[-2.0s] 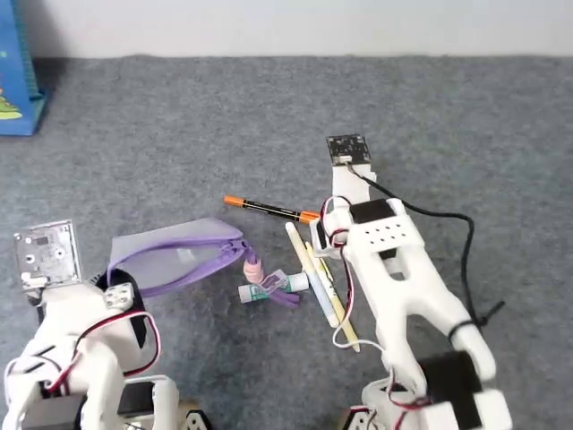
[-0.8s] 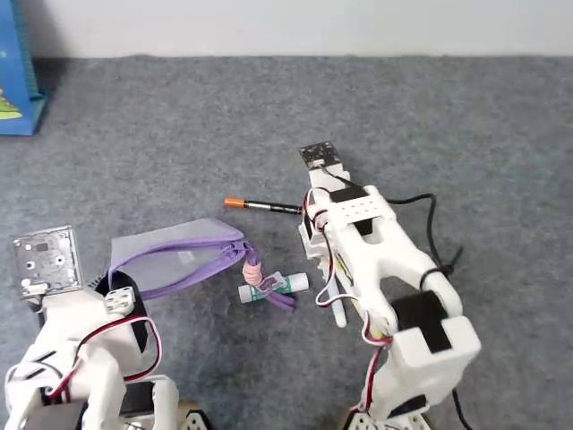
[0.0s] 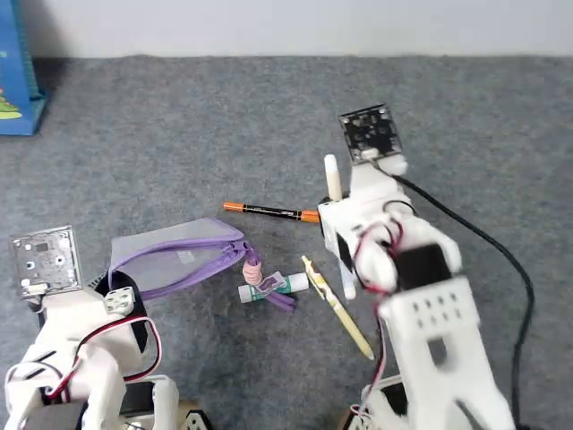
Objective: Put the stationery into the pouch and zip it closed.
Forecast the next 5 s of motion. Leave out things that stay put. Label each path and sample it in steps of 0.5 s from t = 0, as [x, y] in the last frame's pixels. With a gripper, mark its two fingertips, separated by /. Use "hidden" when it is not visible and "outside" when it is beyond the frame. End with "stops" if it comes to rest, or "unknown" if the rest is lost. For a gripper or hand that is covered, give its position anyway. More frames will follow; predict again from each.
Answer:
white and pale blue pen: [340, 228] [294, 226] [254, 224] [231, 222] [193, 220] [180, 245] [177, 250] stops
yellow pen: [338, 307] [338, 307] [338, 307] hidden hidden hidden [338, 307] [338, 307] [338, 308] [343, 302] [346, 286]
right gripper: [329, 210]/[346, 205] [284, 212]/[304, 204] [243, 216]/[269, 204] [220, 220]/[250, 208] [184, 219]/[205, 206] [203, 249]/[230, 220] [271, 263]/[291, 241] [310, 280]/[328, 267] [321, 290]/[336, 283] [332, 283]/[343, 278] [336, 267]/[349, 262]

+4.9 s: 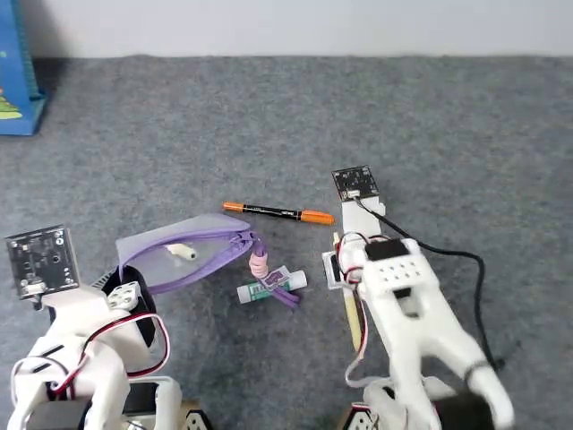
white and pale blue pen: [177, 250] [177, 250] [177, 250] [177, 250] [177, 250] [167, 252] [165, 254] stops
yellow pen: [348, 294] [335, 257] [286, 261] [257, 244] [204, 201] [188, 237] [184, 244] [180, 251] [176, 256] stops
right gripper: [340, 272]/[352, 268] [321, 245]/[338, 238] [271, 254]/[290, 242] [239, 237]/[266, 223] [191, 199]/[214, 186] [180, 233]/[208, 220] [231, 235]/[257, 224] [283, 238]/[306, 227] [322, 238]/[343, 226] [313, 228]/[330, 214] [320, 225]/[328, 214]

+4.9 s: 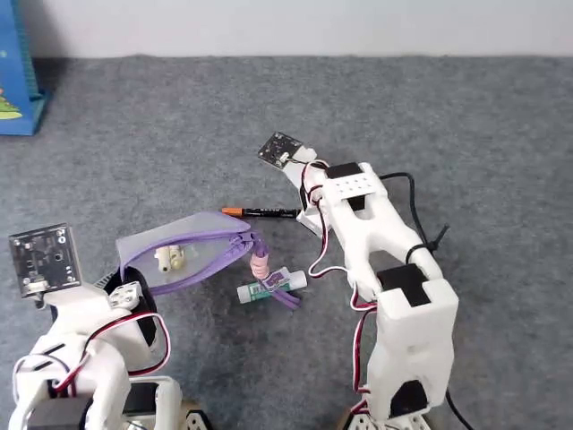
orange and black marker: [278, 213] [302, 235] [326, 257] [351, 279] [351, 284] [350, 288] [359, 283] [356, 269] [308, 254] [253, 228] [216, 222]
right gripper: [316, 220]/[323, 210] [338, 242]/[347, 230] [359, 263]/[370, 250] [381, 285]/[394, 271] [361, 284]/[372, 272] [341, 283]/[350, 273] [337, 274]/[346, 264] [334, 259]/[348, 248] [290, 245]/[309, 233] [240, 216]/[261, 205] [207, 208]/[228, 195]

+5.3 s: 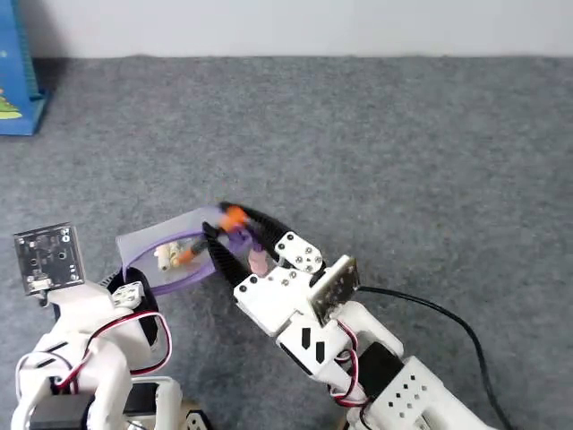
purple mesh zipper pouch: [184, 250] [184, 251] [181, 252] [171, 254] [165, 255] [160, 257] [154, 257] [163, 256] [176, 257] [188, 257] [191, 257]
white and pale blue pen: [162, 257] [160, 262] [154, 264] [146, 267] [141, 268] [135, 271] [128, 272] [136, 272] [148, 271] [160, 270] [162, 270]
yellow pen: [175, 254] [174, 258] [168, 260] [161, 261] [156, 262] [150, 266] [141, 268] [149, 267] [161, 267] [174, 266] [176, 266]
orange and black marker: [209, 237] [163, 256] [158, 257] [149, 259] [143, 260] [139, 263] [131, 265] [140, 265] [152, 264] [165, 263] [167, 263]
green and white glue stick: hidden [271, 288] [271, 288] [271, 288] [271, 288] [271, 289] [272, 289] [294, 289] [322, 291] [350, 292] hidden
left gripper: [122, 270]/[128, 268] [122, 270]/[128, 268] [112, 271]/[118, 270] [97, 275]/[104, 272] [89, 278]/[95, 274] [84, 279]/[91, 276] [86, 279]/[92, 276] [98, 278]/[105, 275] [112, 276]/[119, 274] [126, 275]/[133, 273] [129, 275]/[136, 273]
right gripper: [204, 224]/[222, 204] [236, 250]/[268, 215] [304, 261]/[316, 256] [294, 281]/[312, 269] [284, 298]/[304, 277] [277, 301]/[296, 277] [274, 299]/[287, 278] [292, 295]/[305, 278] [316, 291]/[330, 276] [339, 287]/[356, 275] [339, 291]/[357, 279]

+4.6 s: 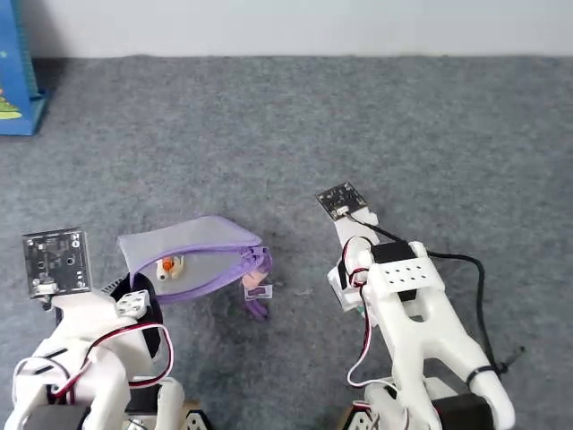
white and pale blue pen: [162, 270] [162, 270] [162, 270] [162, 270] [162, 270] [162, 270] [161, 270] [151, 271] [135, 272] stops
yellow pen: [176, 266] [176, 266] [176, 266] [176, 266] [176, 266] [176, 266] [175, 266] [165, 268] [149, 273] stops
orange and black marker: [167, 263] [167, 263] [167, 263] [167, 263] [167, 263] [167, 263] [166, 263] [157, 263] [142, 266] stops
green and white glue stick: [355, 292] hidden [344, 286] [328, 266] [273, 275] [239, 263] [204, 249] [204, 256] [168, 265] stops
left gripper: [129, 275]/[136, 273] [129, 275]/[136, 273] [129, 275]/[136, 273] [129, 275]/[136, 273] [129, 275]/[136, 273] [129, 275]/[136, 273] [127, 275]/[134, 274] [118, 277]/[125, 275] stops
right gripper: [344, 287]/[361, 275] [338, 292]/[356, 280] [332, 286]/[352, 275] [311, 267]/[338, 255] [253, 279]/[284, 260] [218, 266]/[250, 243] [184, 252]/[211, 229] [193, 257]/[215, 230] [234, 260]/[259, 236] [247, 272]/[272, 254] [249, 279]/[273, 263]

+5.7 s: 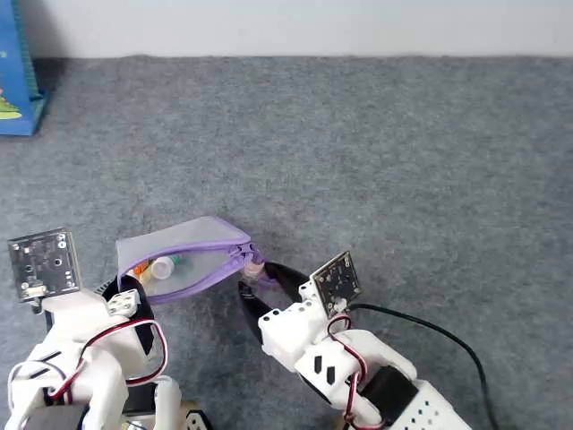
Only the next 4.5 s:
right gripper: [241, 283]/[266, 265] [240, 279]/[265, 264] [240, 276]/[264, 263] [244, 274]/[262, 266] [263, 268]/[278, 261] [267, 269]/[283, 261] [258, 275]/[276, 264] [248, 282]/[269, 267] [241, 274]/[266, 257] [238, 272]/[259, 259]

